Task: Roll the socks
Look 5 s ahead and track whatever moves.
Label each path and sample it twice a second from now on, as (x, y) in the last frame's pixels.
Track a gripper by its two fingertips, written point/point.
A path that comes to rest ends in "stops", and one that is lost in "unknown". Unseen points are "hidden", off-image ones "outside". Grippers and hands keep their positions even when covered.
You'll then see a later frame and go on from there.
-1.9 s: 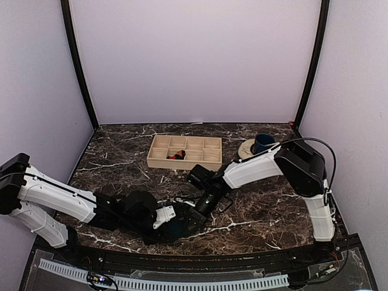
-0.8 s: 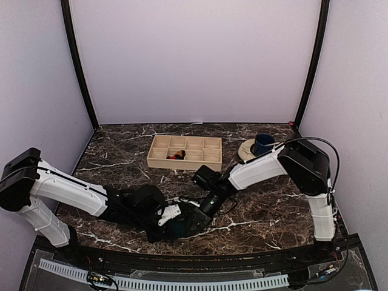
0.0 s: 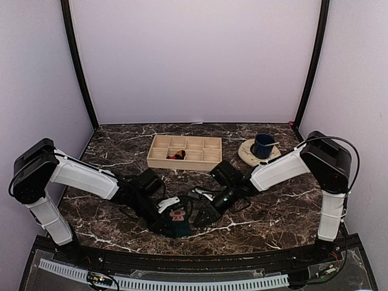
left gripper: (170, 235)/(173, 232) (166, 233)/(169, 231) (166, 233)/(169, 231) (166, 233)/(169, 231) (166, 233)/(169, 231) (166, 233)/(169, 231) (165, 231)/(168, 228) (164, 221)/(168, 218) (164, 219)/(167, 215) (163, 220)/(167, 215) (165, 230)/(170, 221)
right gripper: (193, 224)/(198, 227) (195, 223)/(198, 227) (188, 230)/(191, 236) (181, 232)/(184, 239) (177, 233)/(180, 239) (176, 233)/(179, 239) (176, 232)/(179, 236) (181, 228)/(183, 232) (183, 227)/(186, 231) (185, 226)/(188, 229) (185, 226)/(189, 229)

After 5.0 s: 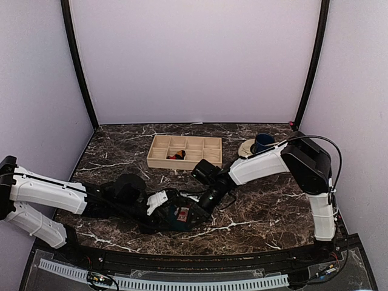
left gripper: (165, 230)/(170, 222) (169, 232)/(173, 225) (170, 234)/(174, 227) (172, 235)/(175, 229) (172, 232)/(176, 227) (171, 229)/(175, 226) (173, 235)/(176, 232) stops
right gripper: (186, 226)/(189, 229) (186, 226)/(189, 229) (186, 226)/(189, 229) (186, 226)/(189, 229) (188, 225)/(192, 229) (191, 224)/(197, 229) (194, 223)/(199, 227) (198, 217)/(201, 222) (191, 229)/(195, 235) (187, 233)/(190, 240) (184, 234)/(187, 241)

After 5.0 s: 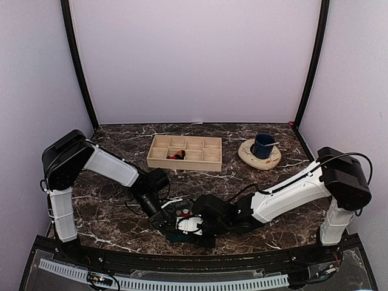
dark green patterned socks: (183, 221) (183, 221) (183, 221) (185, 221) (186, 221) (188, 221) (191, 222) stops
left gripper: (173, 236)/(176, 233) (173, 236)/(176, 233) (170, 233)/(174, 230) (168, 227)/(172, 224) (164, 220)/(169, 218) (164, 219)/(169, 216) (166, 224)/(172, 221) (170, 230)/(176, 225) (176, 234)/(182, 229) (180, 236)/(186, 231) (182, 236)/(187, 231)
right gripper: (184, 234)/(187, 241) (182, 235)/(185, 240) (182, 235)/(185, 240) (185, 234)/(187, 238) (188, 234)/(191, 238) (191, 234)/(194, 237) (194, 234)/(197, 237) (196, 235)/(199, 238) stops

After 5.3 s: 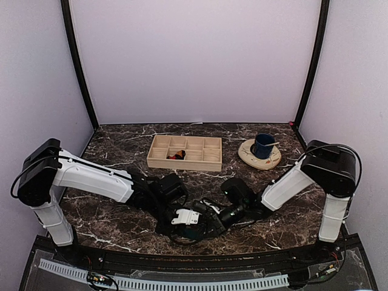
left gripper: (182, 236)/(187, 231) (182, 232)/(186, 229) (183, 230)/(186, 227) (183, 230)/(187, 228) (183, 230)/(187, 228) (183, 230)/(187, 228) (183, 229)/(187, 226) (182, 226)/(186, 224) (177, 220)/(182, 217) (173, 215)/(179, 212) (174, 219)/(180, 214)
right gripper: (199, 233)/(204, 237) (205, 224)/(210, 228) (215, 220)/(220, 226) (209, 227)/(213, 233) (202, 229)/(206, 235) (195, 231)/(198, 237) (193, 230)/(196, 236) (194, 229)/(197, 234) (196, 227)/(200, 231) (198, 226)/(201, 229) (199, 224)/(202, 228)

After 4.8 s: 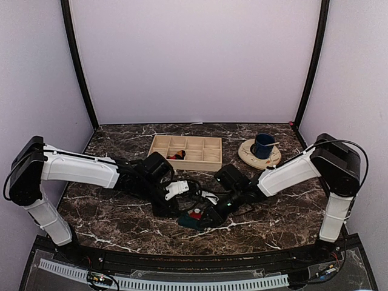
left gripper: (173, 217)/(179, 213) (176, 222)/(182, 217) (180, 228)/(185, 222) (183, 232)/(188, 226) (186, 233)/(190, 227) (186, 231)/(189, 227) (182, 227)/(186, 224) stops
right gripper: (198, 224)/(202, 228) (199, 225)/(203, 228) (200, 225)/(204, 228) (201, 226)/(205, 229) (201, 226)/(205, 229) (202, 225)/(206, 229) (204, 224)/(210, 229) (208, 224)/(213, 228) (214, 217)/(218, 222) (201, 228)/(205, 234) (196, 230)/(199, 237)

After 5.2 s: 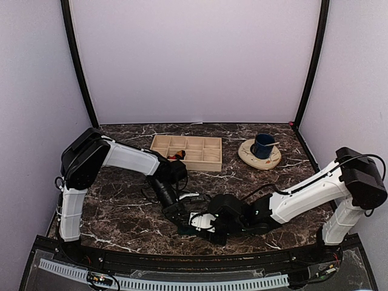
left gripper: (183, 229)/(187, 227) (183, 229)/(187, 227) (181, 229)/(185, 226) (179, 226)/(183, 223) (174, 216)/(178, 214) (170, 210)/(175, 207) (172, 217)/(178, 213) (174, 223)/(180, 218) (180, 228)/(186, 222) (186, 233)/(191, 226) (191, 236)/(196, 229)
right gripper: (194, 231)/(197, 238) (192, 232)/(195, 237) (190, 230)/(193, 235) (192, 228)/(195, 232) (193, 228)/(197, 231) (195, 227)/(198, 231) stops

